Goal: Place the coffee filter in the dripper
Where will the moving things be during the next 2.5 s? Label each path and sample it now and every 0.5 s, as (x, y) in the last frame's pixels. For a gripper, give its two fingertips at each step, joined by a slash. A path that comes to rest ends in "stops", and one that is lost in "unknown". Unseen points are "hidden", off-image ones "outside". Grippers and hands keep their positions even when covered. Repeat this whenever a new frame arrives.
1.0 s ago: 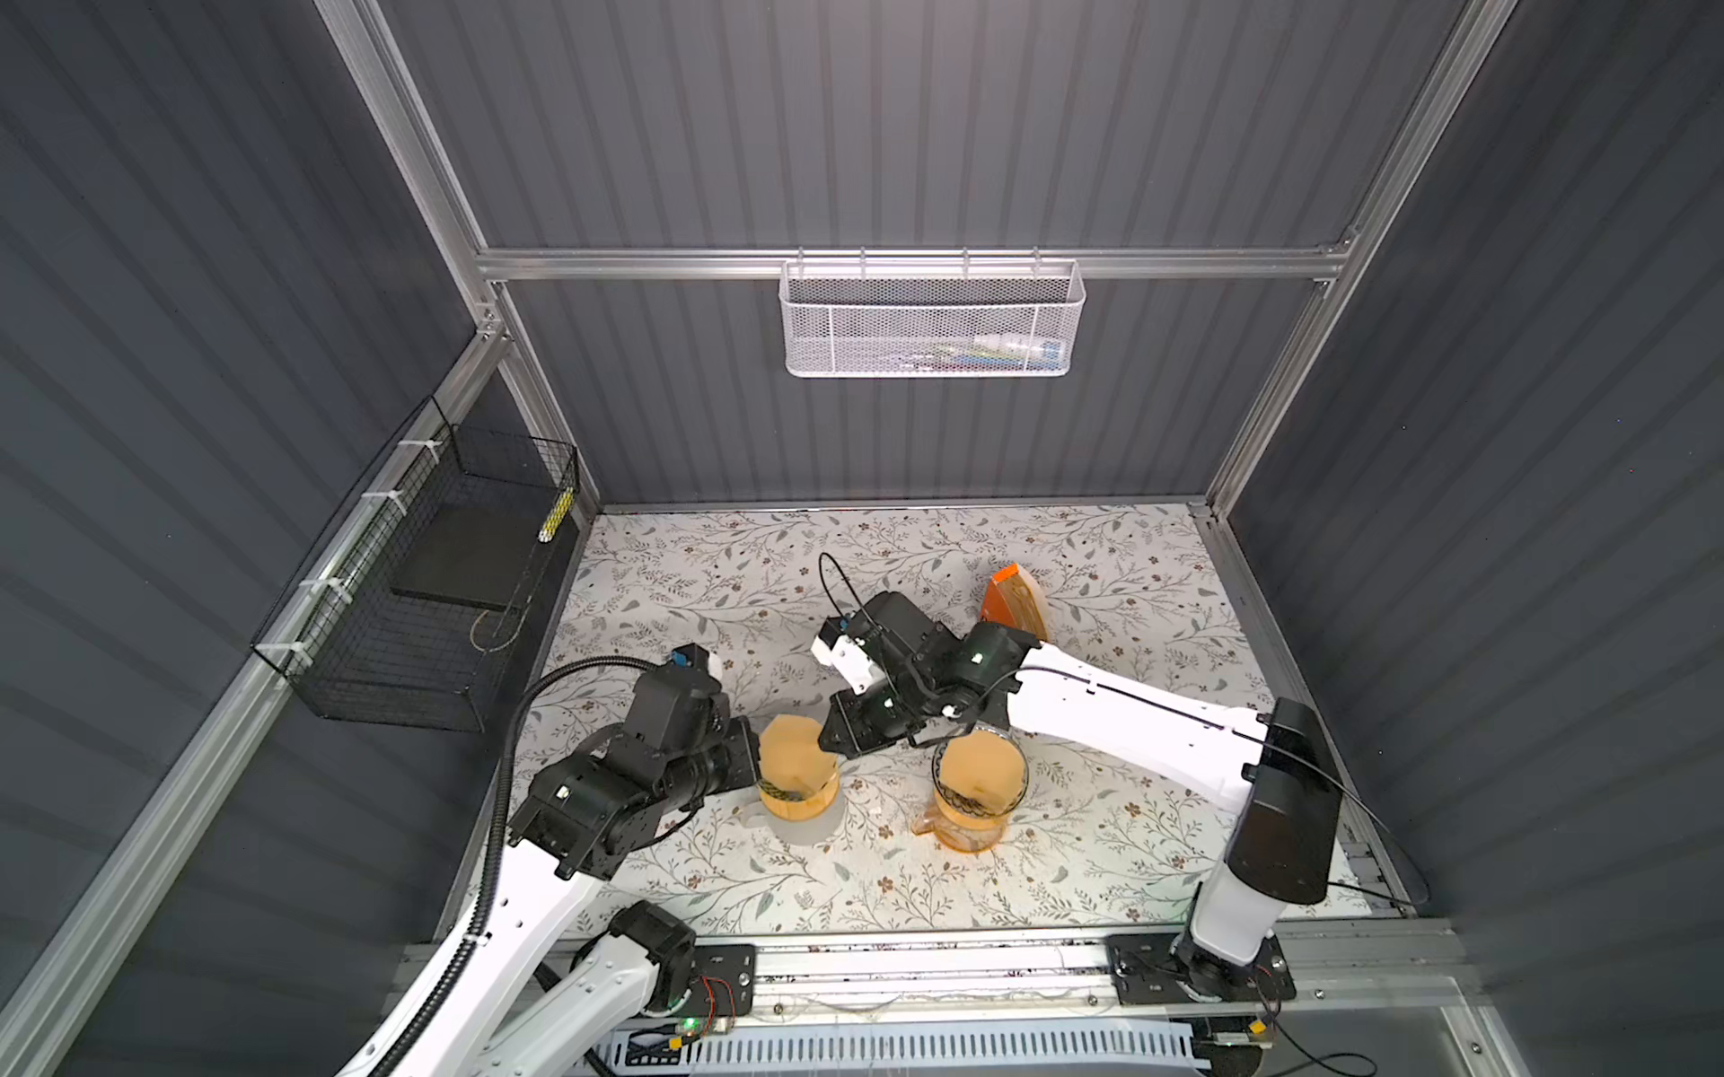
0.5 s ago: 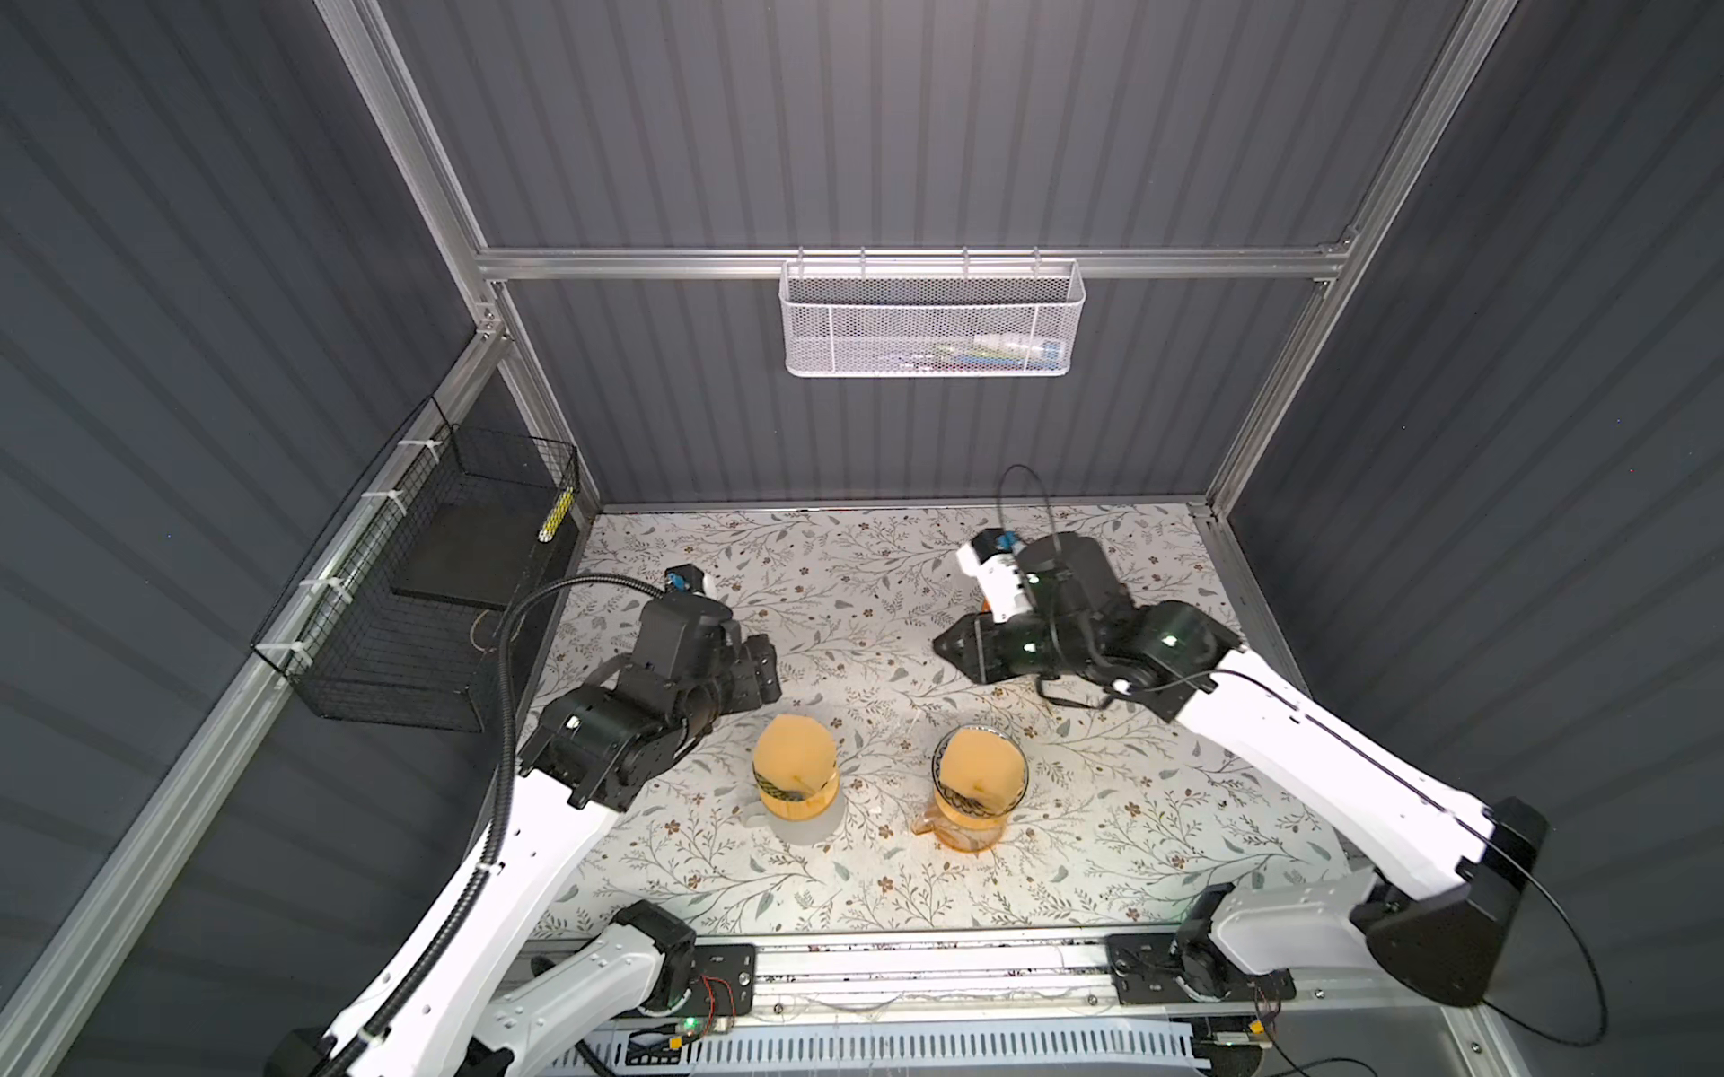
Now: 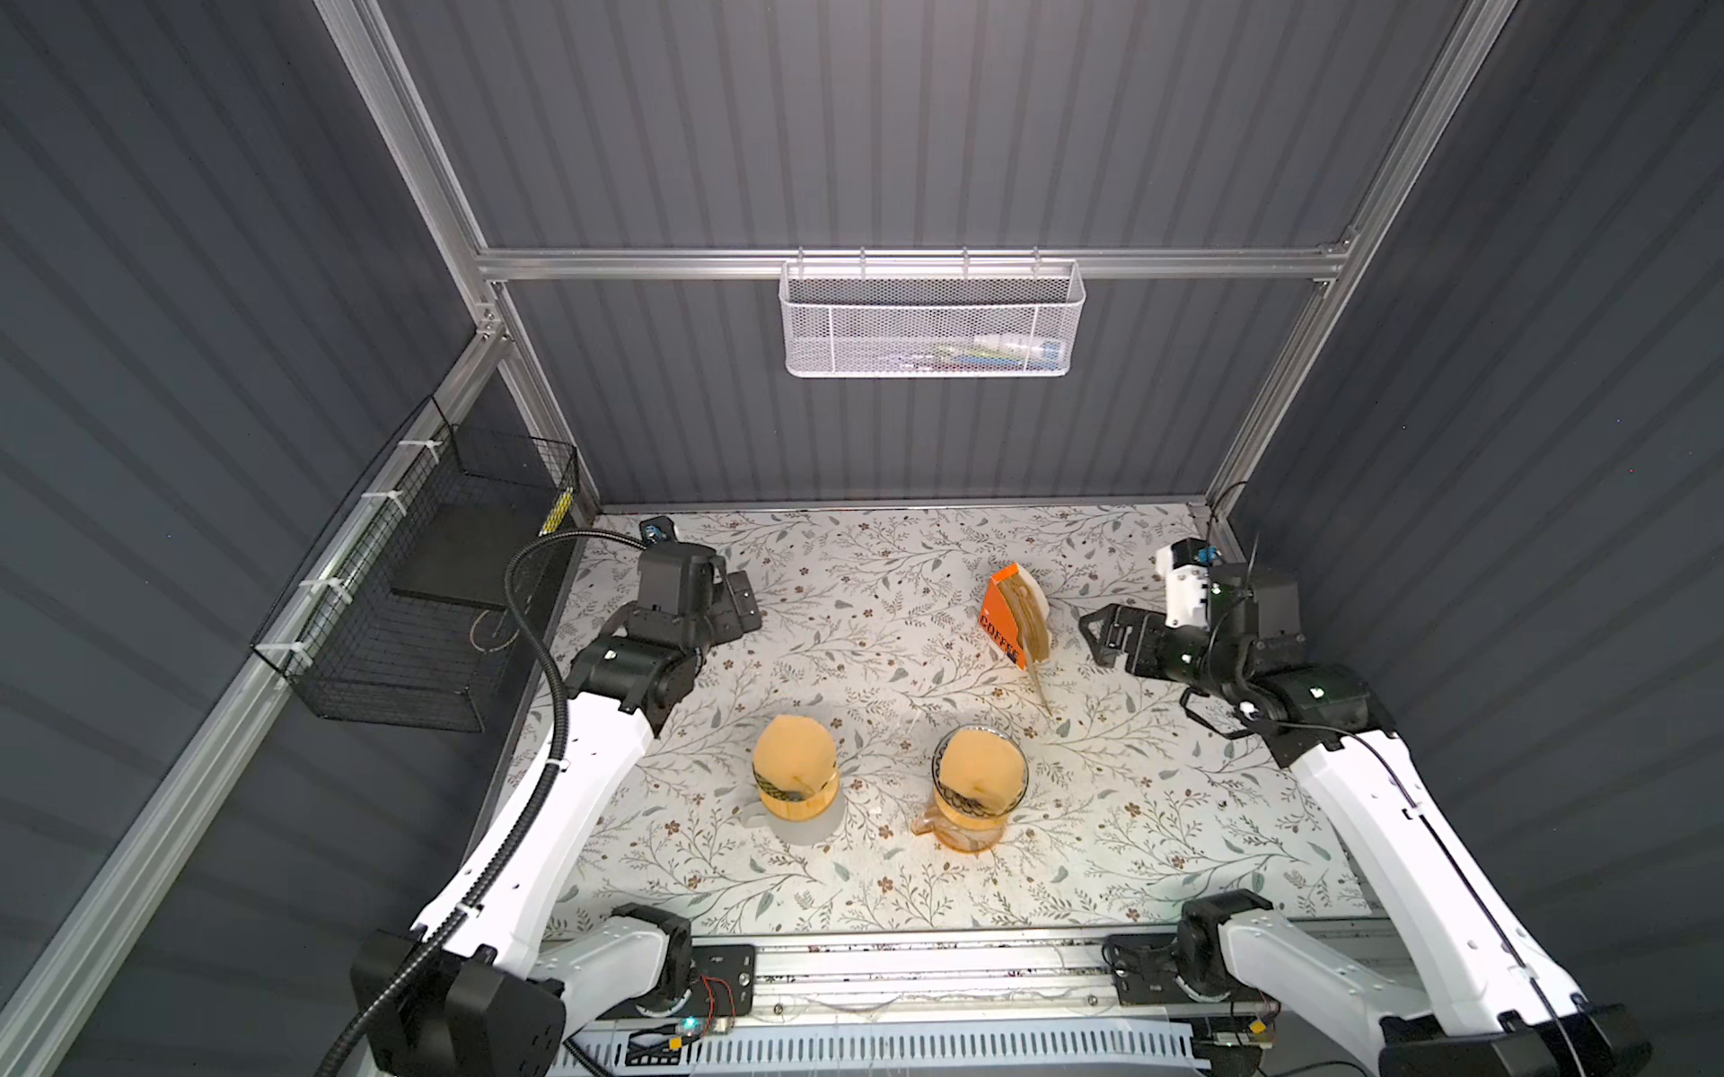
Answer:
robot's left gripper: (670, 610)/(742, 589) (627, 645)/(694, 621) (648, 677)/(711, 664) (658, 664)/(719, 653) stops
robot's right gripper: (1081, 624)/(1144, 634) (1148, 635)/(1214, 659) (1166, 650)/(1236, 671) (1147, 637)/(1217, 649) (1129, 636)/(1195, 645) (1131, 629)/(1197, 639)

